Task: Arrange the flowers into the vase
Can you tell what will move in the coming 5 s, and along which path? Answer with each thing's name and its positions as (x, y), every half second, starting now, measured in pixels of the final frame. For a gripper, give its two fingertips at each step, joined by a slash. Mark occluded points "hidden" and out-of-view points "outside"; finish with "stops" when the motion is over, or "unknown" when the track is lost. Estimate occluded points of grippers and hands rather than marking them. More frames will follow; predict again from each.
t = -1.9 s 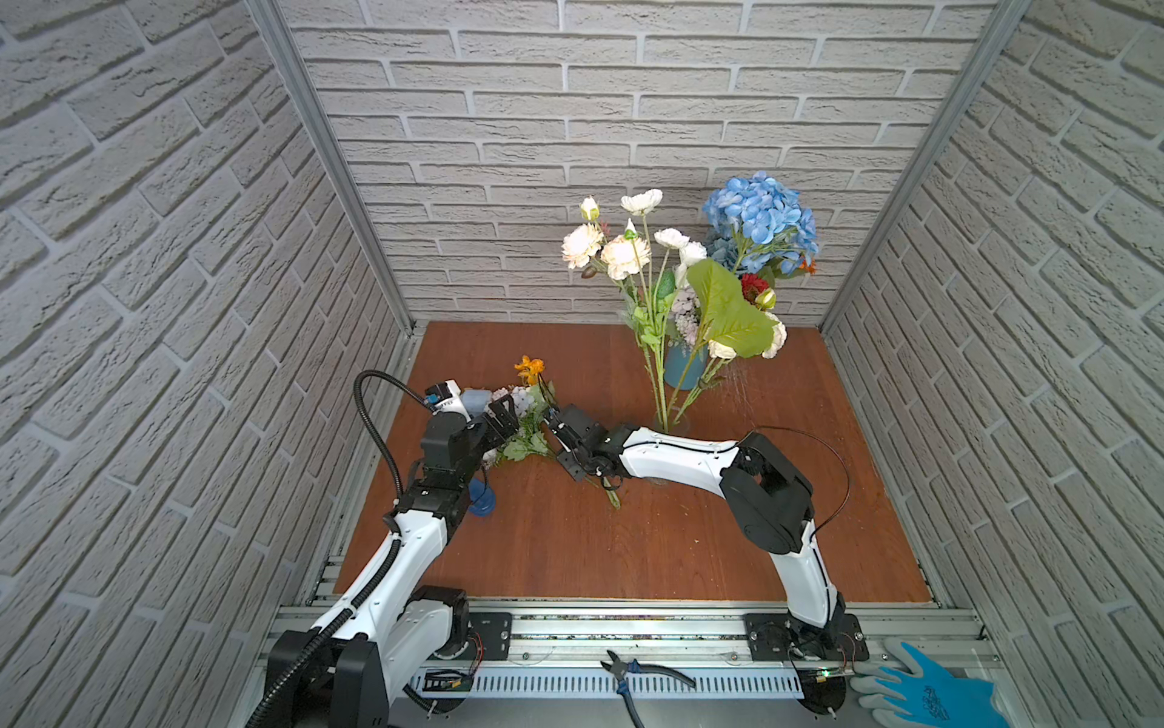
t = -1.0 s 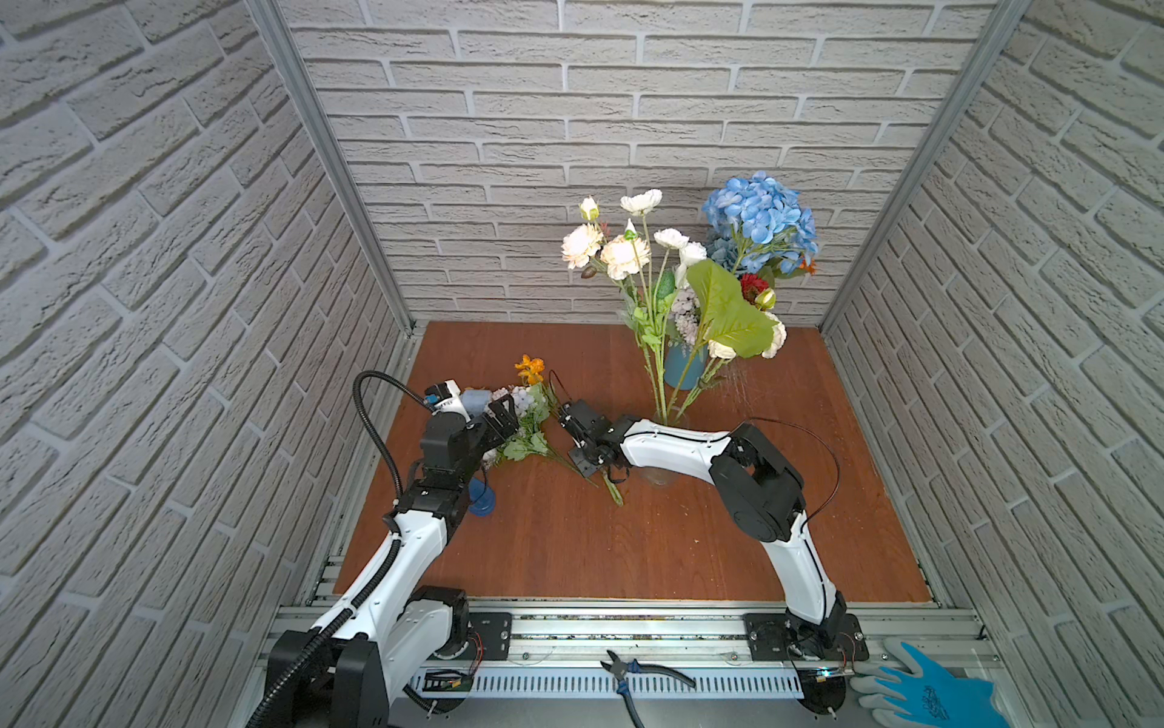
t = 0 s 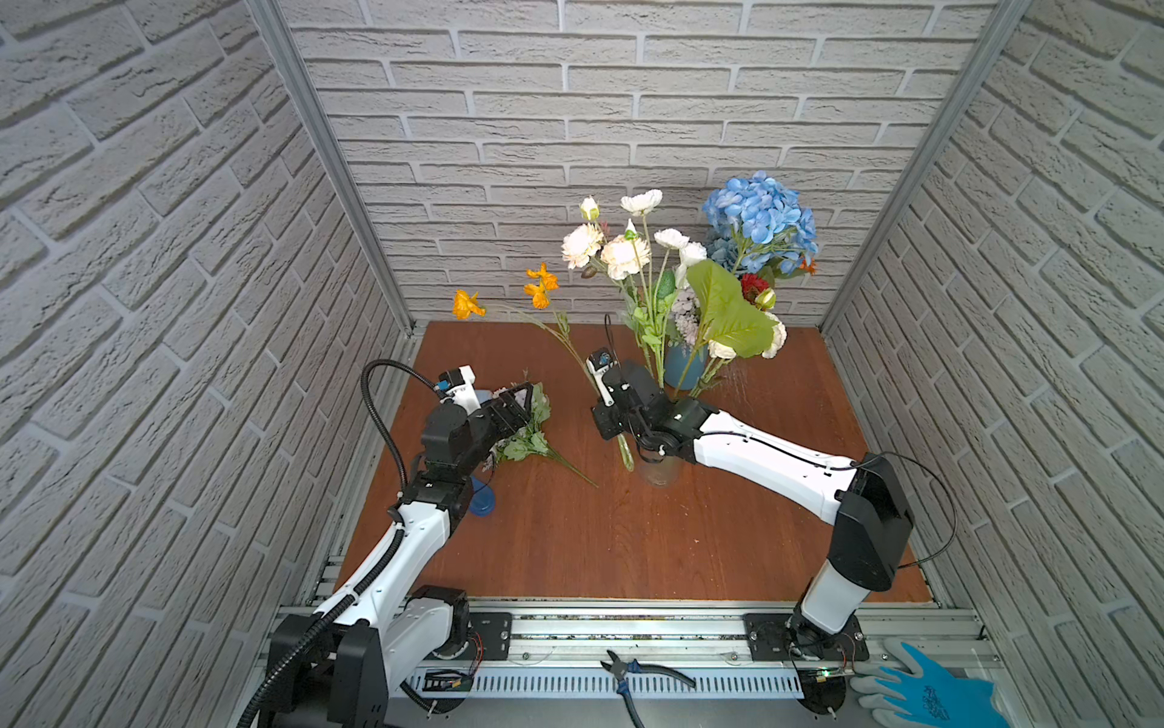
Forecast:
orange poppy stem: (553, 342) (522, 340) (522, 338) (522, 335) (528, 318) (535, 302) (599, 298) (646, 309) (659, 344) (673, 357) (681, 368)
robot's left gripper: (503, 394)/(530, 383) (538, 373)/(556, 369) (553, 366)/(560, 365) (561, 363)/(561, 362) (556, 351)/(557, 351) (608, 342)/(608, 343) (667, 340)/(668, 341) (676, 342)/(677, 342) (671, 374)/(683, 384) (641, 368)/(678, 394) (579, 378)/(622, 395)
robot's right gripper: (597, 399)/(599, 399) (582, 411)/(583, 410) (576, 414)/(577, 413) (576, 414)/(578, 412) (603, 412)/(629, 393) (670, 416)/(702, 403) (722, 407)/(758, 407) (726, 411)/(762, 411) (718, 409)/(770, 410) (700, 410)/(749, 403) (648, 428)/(681, 409)

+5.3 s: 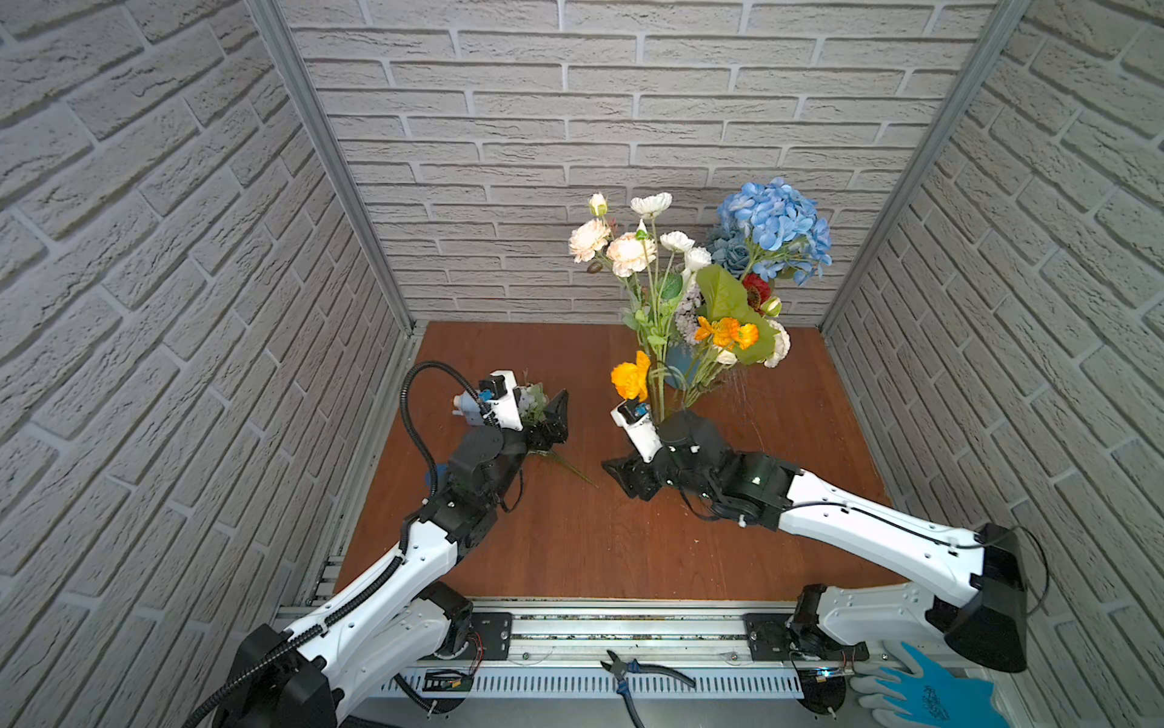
orange poppy stem: (682, 373) (707, 388) (731, 397) (748, 404) stops
pink and lilac bouquet: (520, 426) (520, 426) (520, 426) (520, 426) (533, 396) (552, 361) (589, 335) (620, 339) (638, 351) (648, 367) (643, 388)
robot's left gripper: (523, 386)/(565, 389) (463, 409)/(500, 393) (456, 421)/(488, 401) (456, 420)/(488, 401) (458, 418)/(489, 400) (475, 392)/(504, 381) (518, 374)/(546, 373) (549, 378)/(575, 377) (568, 387)/(594, 386) (577, 379)/(603, 379) (585, 376)/(611, 376)
robot's right gripper: (601, 463)/(625, 441) (541, 474)/(560, 451) (538, 469)/(553, 447) (545, 455)/(553, 443) (553, 450)/(554, 449) (566, 387)/(567, 386) (595, 375)/(597, 374) (645, 366)/(646, 365) (638, 378)/(640, 376) (649, 391)/(650, 390) (655, 407)/(666, 398)

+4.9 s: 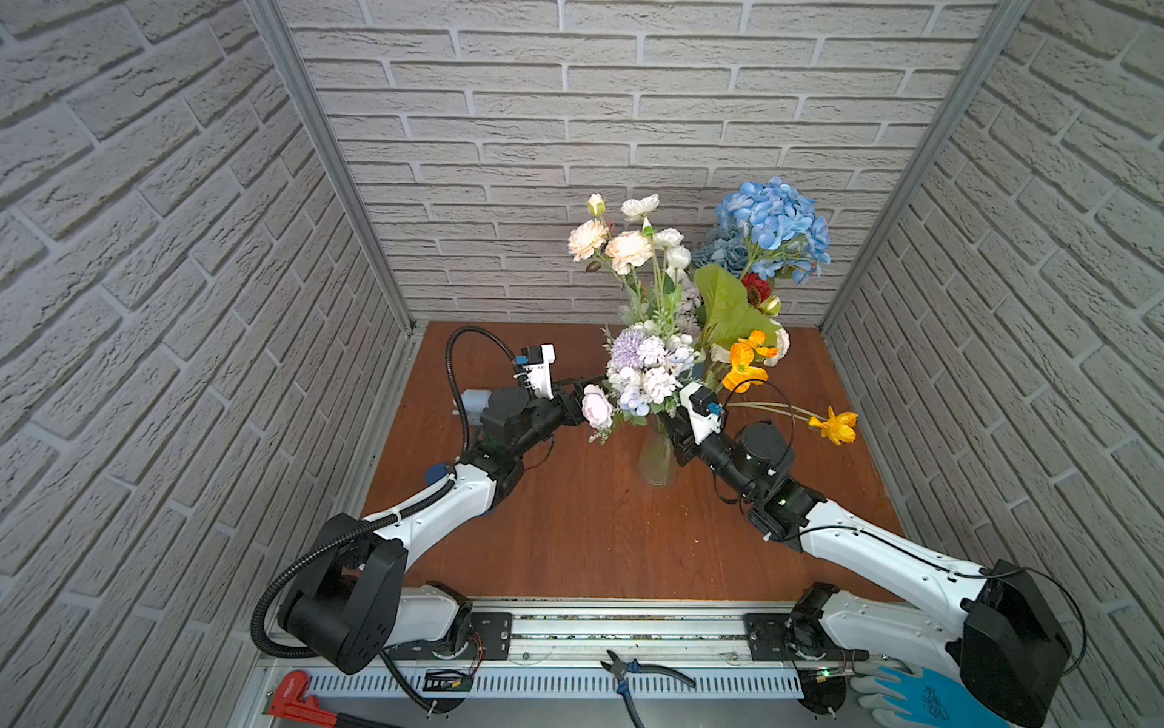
orange poppy stem: (748, 400) (748, 402) (747, 402) (745, 404) (746, 405) (749, 400) (749, 402) (749, 404) (749, 404) (748, 403) (724, 385)
pink and lilac bouquet: (642, 384) (646, 406) (646, 404) (647, 402) (655, 401) (658, 408) (659, 411) (660, 411) (660, 411) (660, 411) (645, 402)
peach and white flower spray: (635, 293) (631, 295) (631, 295) (634, 294) (645, 292) (641, 293) (639, 294) (637, 295) (636, 295) (635, 295) (611, 298)
blue hydrangea with large leaf: (751, 282) (751, 282) (751, 282) (754, 283) (759, 284) (754, 281) (756, 282) (755, 282) (755, 282) (755, 282) (711, 280)
cream rose stem: (746, 360) (746, 360) (746, 360) (746, 362) (747, 364) (746, 361) (748, 362) (748, 362) (748, 362) (748, 362) (714, 353)
robot's left gripper: (584, 376)/(609, 377) (593, 373)/(618, 374) (615, 378)/(640, 378) (614, 379)/(639, 378) (608, 376)/(635, 376) (586, 374)/(616, 374) (573, 375)/(604, 373) (565, 377)/(596, 374) stops
robot's right gripper: (654, 404)/(664, 396) (663, 417)/(674, 409) (657, 432)/(672, 421) (652, 416)/(655, 413) (666, 417)/(666, 417) (662, 429)/(674, 421) (663, 460)/(685, 445) (658, 482)/(696, 462) (646, 455)/(685, 434) (646, 433)/(687, 415) (645, 422)/(672, 411)

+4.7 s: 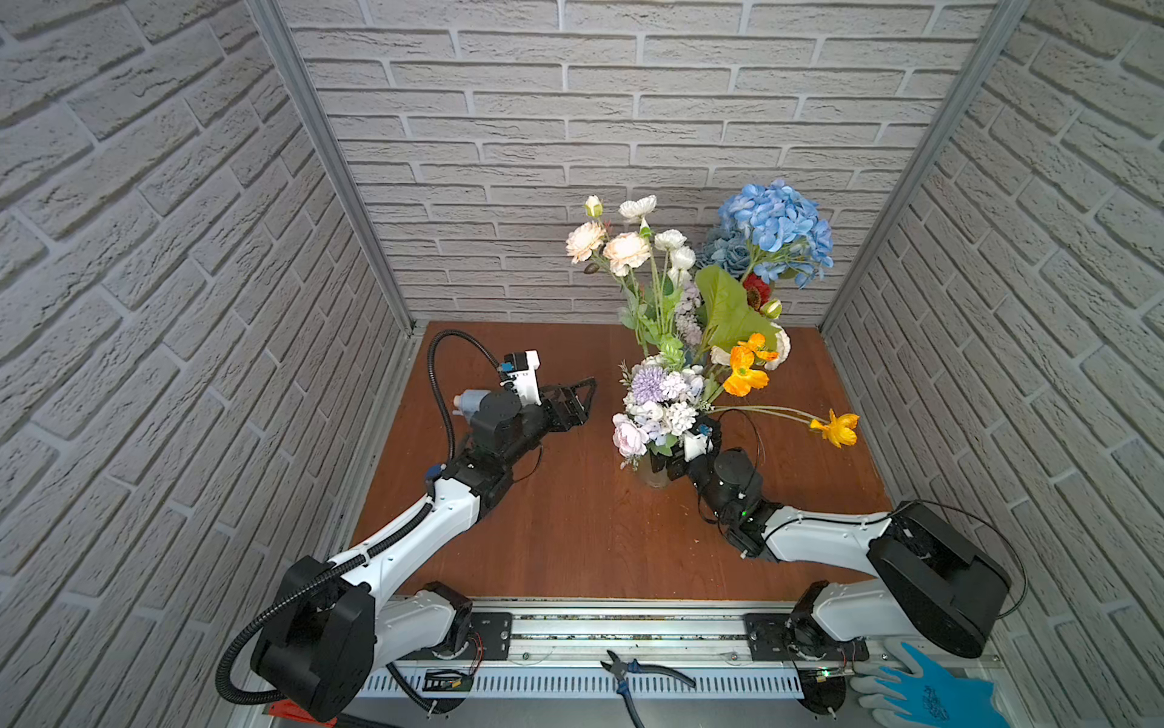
orange poppy stem: (748, 402) (709, 374) (670, 346) (629, 322) (631, 313) (604, 311) (595, 285) (611, 275) (619, 278) (631, 284) (641, 290)
pink and lilac bouquet: (660, 411) (634, 395) (608, 379) (586, 366) (589, 360) (573, 368) (577, 343) (587, 333) (591, 330) stops
clear glass vase: (657, 455) (647, 450) (637, 446) (629, 442) (624, 433) (607, 426) (594, 397) (590, 376) stops
peach and white flower spray: (635, 295) (596, 301) (557, 307) (516, 311) (502, 286) (473, 295) (475, 264) (511, 241) (528, 229) stops
blue hydrangea with large leaf: (755, 282) (683, 278) (611, 274) (546, 269) (544, 244) (498, 255) (517, 216) (555, 198) (582, 196) (603, 195) (619, 198)
cream rose stem: (748, 362) (692, 347) (636, 331) (586, 317) (582, 306) (549, 313) (559, 288) (570, 272) (576, 266) (585, 264) (597, 266)
robot's left gripper: (560, 382)/(592, 379) (558, 383)/(589, 379) (545, 380)/(577, 375) (523, 386)/(555, 379) (526, 400)/(557, 391) (530, 358)/(560, 348) (541, 345)/(568, 336) (547, 332)/(574, 324) (555, 329)/(581, 321) stops
robot's right gripper: (644, 429)/(685, 412) (645, 421)/(672, 409) (619, 411)/(645, 395) (593, 397)/(618, 381) (589, 387)/(613, 370) (570, 390)/(591, 369) (558, 364)/(579, 344) (559, 349)/(581, 331) (567, 343)/(589, 327) (569, 347)/(593, 330) (571, 359)/(602, 336)

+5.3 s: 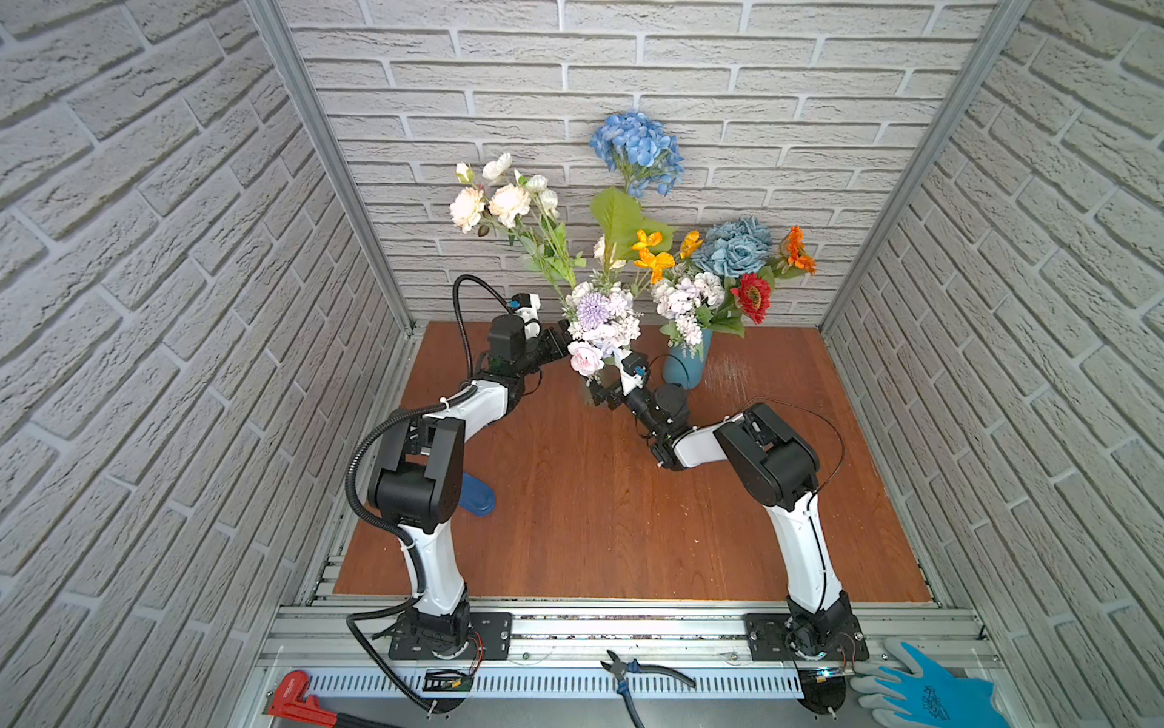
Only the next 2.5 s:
robot's left gripper: (559, 332)/(585, 325) (547, 351)/(575, 342) (502, 374)/(540, 367) (428, 423)/(473, 414) (425, 426)/(468, 419) (434, 422)/(476, 418)
robot's right gripper: (581, 368)/(613, 346) (618, 400)/(653, 380) (685, 384)/(730, 381) (747, 414)/(792, 417) (733, 420)/(773, 418) (722, 430)/(762, 426)

